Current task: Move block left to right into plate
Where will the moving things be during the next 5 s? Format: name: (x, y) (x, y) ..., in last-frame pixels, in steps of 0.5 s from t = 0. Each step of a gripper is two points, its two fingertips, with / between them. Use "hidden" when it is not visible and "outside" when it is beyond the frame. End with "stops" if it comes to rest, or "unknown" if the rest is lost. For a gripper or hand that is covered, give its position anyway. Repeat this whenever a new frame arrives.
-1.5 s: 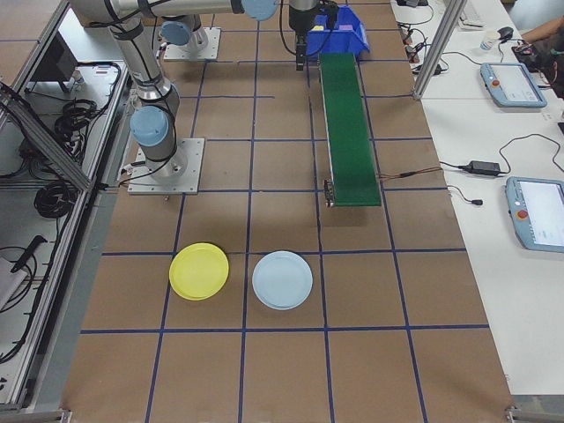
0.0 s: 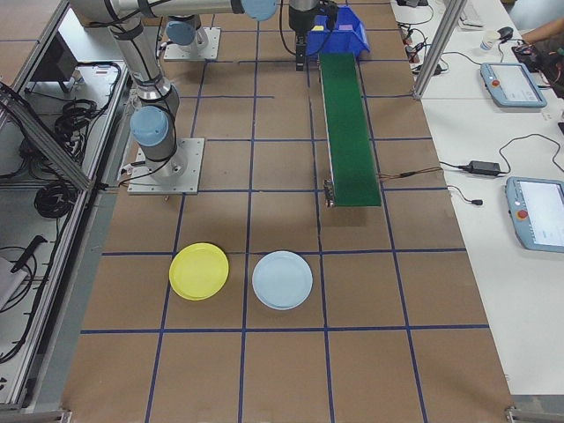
purple block: hidden hidden hidden hidden hidden hidden hidden (350, 22) (346, 39) (341, 55) (340, 65)
left gripper: (300, 71)/(300, 63) (300, 71)/(300, 63) (300, 71)/(300, 63) (300, 71)/(300, 63) (300, 71)/(300, 63) (300, 71)/(300, 63) (300, 71)/(300, 63) (300, 71)/(300, 64) (300, 72)/(300, 65) (301, 73)/(301, 66) (306, 80)/(306, 73)

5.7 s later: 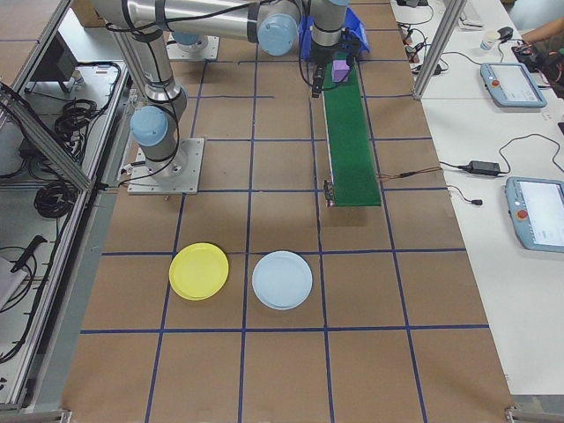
purple block: (340, 71) (341, 78) (342, 82) hidden hidden hidden hidden hidden hidden (348, 127) hidden
yellow block: hidden hidden (326, 23) (339, 24) (339, 39) (339, 54) (340, 62) (341, 67) (342, 72) (342, 76) (343, 82)
left gripper: (316, 97)/(316, 89) (331, 126)/(332, 117) (344, 151)/(345, 141) (350, 166)/(351, 155) (350, 169)/(351, 159) (350, 173)/(351, 162) stops
right gripper: outside outside (328, 27)/(328, 20) (342, 29)/(342, 20) (341, 43)/(341, 35) (340, 57)/(340, 49) outside outside outside outside outside

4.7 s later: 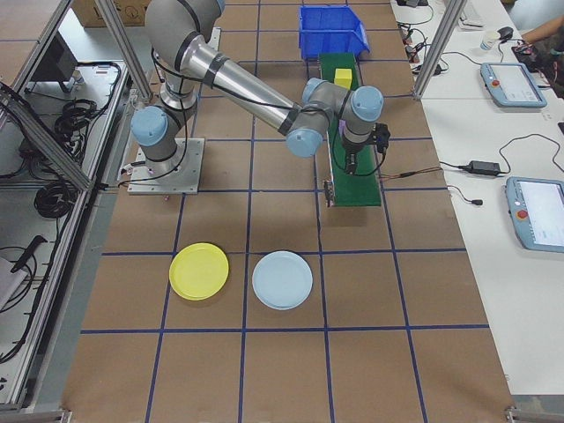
purple block: (348, 127) hidden hidden hidden (352, 156) (353, 162) (354, 170) (350, 183) (334, 208) (318, 232) (298, 257)
yellow block: (343, 78) (344, 84) (345, 90) (346, 94) hidden hidden hidden hidden hidden (352, 136) (352, 141)
left gripper: (349, 174)/(350, 163) (348, 175)/(349, 164) (348, 175)/(349, 164) (352, 174)/(352, 163) (360, 174)/(359, 164) (362, 177)/(360, 166) (362, 180)/(360, 169) (356, 191)/(355, 179) (340, 215)/(338, 203) (324, 240)/(322, 226) (301, 267)/(299, 252)

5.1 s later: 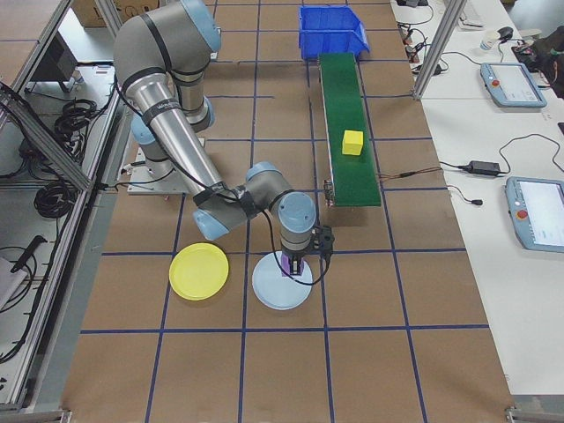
purple block: (293, 263) (288, 271) (283, 278) stops
yellow block: (352, 143) hidden hidden hidden hidden (358, 181) (359, 185) (351, 192) (318, 206) (265, 229) (212, 251)
left gripper: (295, 273)/(293, 258) (315, 253)/(314, 239) (335, 233)/(334, 219) (347, 217)/(347, 204) (353, 206)/(354, 193) (359, 195)/(361, 182) (359, 197)/(361, 184) (350, 202)/(353, 188) (318, 214)/(321, 201) (260, 236)/(270, 224) (202, 258)/(219, 248)

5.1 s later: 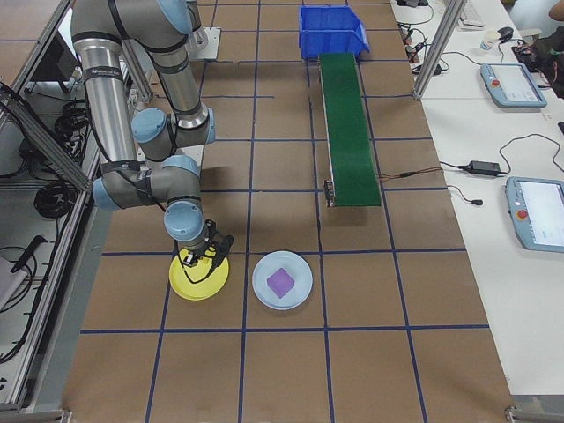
left gripper: (188, 263)/(206, 254) (189, 276)/(208, 261) (219, 247)/(231, 233) (261, 176)/(267, 165) (291, 117)/(293, 108) (298, 91)/(300, 83) (305, 65)/(306, 58) (312, 61)/(312, 54) (312, 62)/(313, 55) (311, 65)/(312, 57) (309, 66)/(310, 59)

